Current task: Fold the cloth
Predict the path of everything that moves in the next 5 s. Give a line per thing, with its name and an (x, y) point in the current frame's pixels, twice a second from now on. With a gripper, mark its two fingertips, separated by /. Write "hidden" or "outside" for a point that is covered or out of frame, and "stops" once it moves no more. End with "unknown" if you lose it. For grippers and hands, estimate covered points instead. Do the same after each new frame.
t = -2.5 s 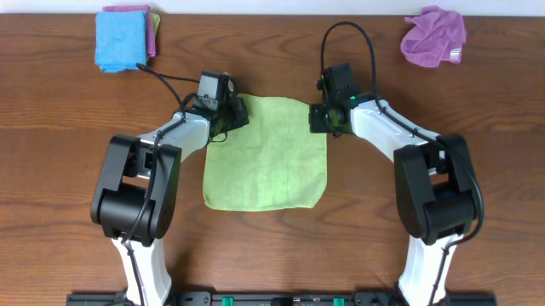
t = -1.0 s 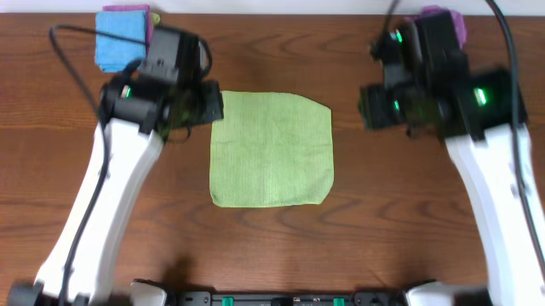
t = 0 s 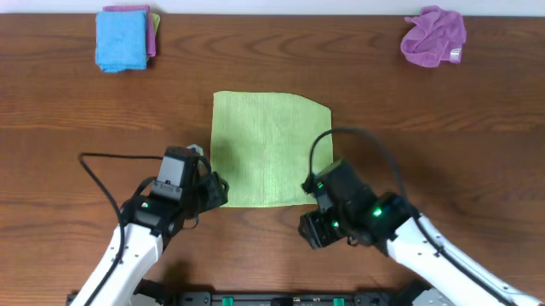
robot's left gripper: (211, 191)/(227, 185) (192, 173)/(209, 164) (191, 170)/(209, 163) (177, 169)/(195, 159) (177, 169)/(196, 159) (176, 169)/(196, 159) (176, 169)/(196, 159) (176, 168)/(196, 158) (174, 176)/(194, 166) (191, 189)/(213, 185) (204, 172)/(226, 172)
robot's right gripper: (300, 231)/(320, 222) (308, 205)/(329, 191) (318, 213)/(318, 213) (309, 221)/(319, 211) (307, 215)/(319, 202) (307, 196)/(322, 184) (320, 191)/(333, 176) (344, 201)/(356, 184) (358, 192)/(379, 180) (344, 135)/(382, 130) (323, 127)/(343, 130)

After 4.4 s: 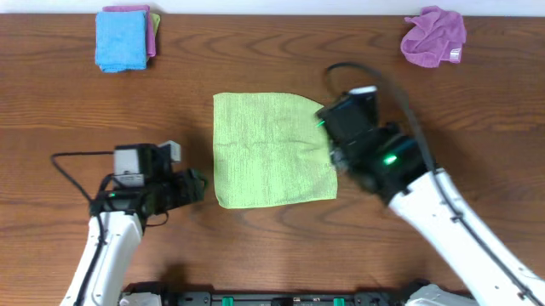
robot's left gripper: (188, 187)/(208, 182) (200, 182)/(221, 180) (227, 165)/(238, 166) (229, 183)/(234, 183) (230, 191)/(230, 191) (229, 194)/(229, 194) (228, 195)/(229, 195) (226, 197)/(227, 197) stops
robot's right gripper: (342, 137)/(381, 132) (328, 127)/(351, 128) (336, 115)/(350, 122) (333, 119)/(344, 129) (317, 117)/(329, 128) (307, 119)/(320, 131) (306, 111)/(321, 123) (313, 106)/(328, 119) (317, 110)/(333, 123) (330, 107)/(341, 120) (305, 117)/(323, 128)

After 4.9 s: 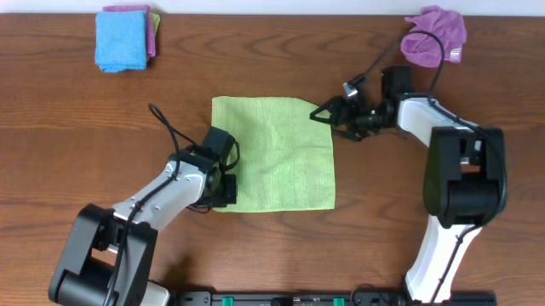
robot's left gripper: (222, 199)/(223, 199) (223, 199)/(223, 199) (222, 199)/(223, 199) (222, 199)/(223, 199) (222, 199)/(223, 199) (223, 199)/(223, 199) (224, 199)/(224, 199) (227, 199)/(227, 199) (216, 184)/(218, 184) (210, 211)/(213, 210) (214, 212)/(225, 206)
robot's right gripper: (310, 116)/(326, 128) (298, 100)/(312, 110) (300, 78)/(311, 87) (344, 13)/(349, 21) outside/(355, 4) (371, 42)/(408, 47) (358, 112)/(404, 102) (336, 206)/(367, 204) (331, 196)/(357, 194) (321, 188)/(343, 186) (317, 189)/(335, 188)

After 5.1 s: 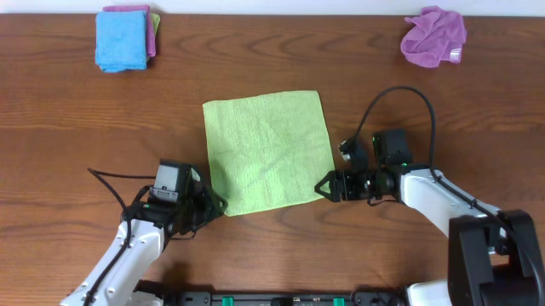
green cloth: (269, 152) (269, 152) (270, 150) (271, 149) (271, 149) (271, 149) (271, 149) (272, 146) (275, 141) (270, 129) (263, 113)
robot's left gripper: (214, 210)/(226, 203) (225, 206)/(225, 206) (237, 189)/(238, 188) (242, 183)/(243, 183) (242, 184)/(243, 183) (242, 184)/(242, 183) (242, 184)/(242, 183) (242, 184)/(242, 184) (242, 180)/(243, 180) (223, 148)/(224, 148) (202, 98)/(202, 98)
robot's right gripper: (317, 191)/(335, 190) (318, 192)/(336, 191) (316, 208)/(337, 212) (312, 193)/(330, 202) (329, 188)/(346, 197) (325, 179)/(334, 186) (327, 194)/(330, 197) (332, 190)/(332, 190) (342, 175)/(342, 175) (312, 128)/(312, 128) (305, 89)/(305, 89)

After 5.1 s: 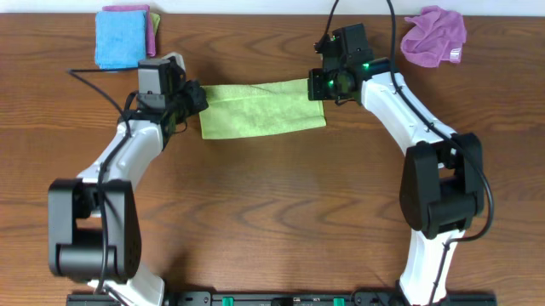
robot's left gripper: (203, 92)/(204, 91) (211, 94)/(212, 93) (213, 103)/(214, 103) (211, 119)/(212, 119) (197, 124)/(221, 116) (203, 93)/(204, 93) (213, 101)/(213, 101) (225, 99)/(226, 99) (222, 118)/(223, 118) stops
robot's right gripper: (309, 87)/(309, 87) (318, 85)/(318, 85) (323, 95)/(323, 95) (322, 110)/(322, 110) (311, 107)/(335, 108) (315, 92)/(315, 92) (316, 113)/(316, 113) (319, 94)/(319, 94) (352, 82)/(353, 82) (330, 109)/(350, 119) (311, 110)/(328, 118)

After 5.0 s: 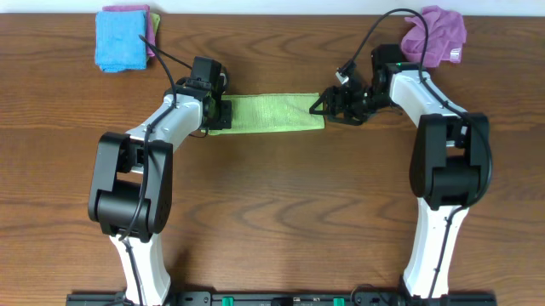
green cloth: (267, 114) (266, 114) (265, 116) (267, 114) (270, 112) (272, 111) (261, 114) (247, 119) (243, 119) stops
robot's left gripper: (218, 119)/(219, 119) (218, 119)/(219, 119) (220, 121)/(221, 121) (256, 123)/(257, 123) (267, 117)/(268, 117) (244, 102)/(244, 102) (198, 114)/(199, 114) (184, 139)/(185, 139) (186, 125)/(187, 124) (179, 135)/(180, 135) (159, 134)/(163, 132)
robot's right gripper: (311, 110)/(328, 118) (300, 111)/(311, 115) (306, 118)/(306, 118) (289, 96)/(289, 96) (289, 103)/(289, 103) (291, 104)/(291, 104) (263, 112)/(263, 112) (251, 125)/(251, 125) (235, 124)/(238, 123) (209, 134)/(225, 124) (262, 76)/(262, 76)

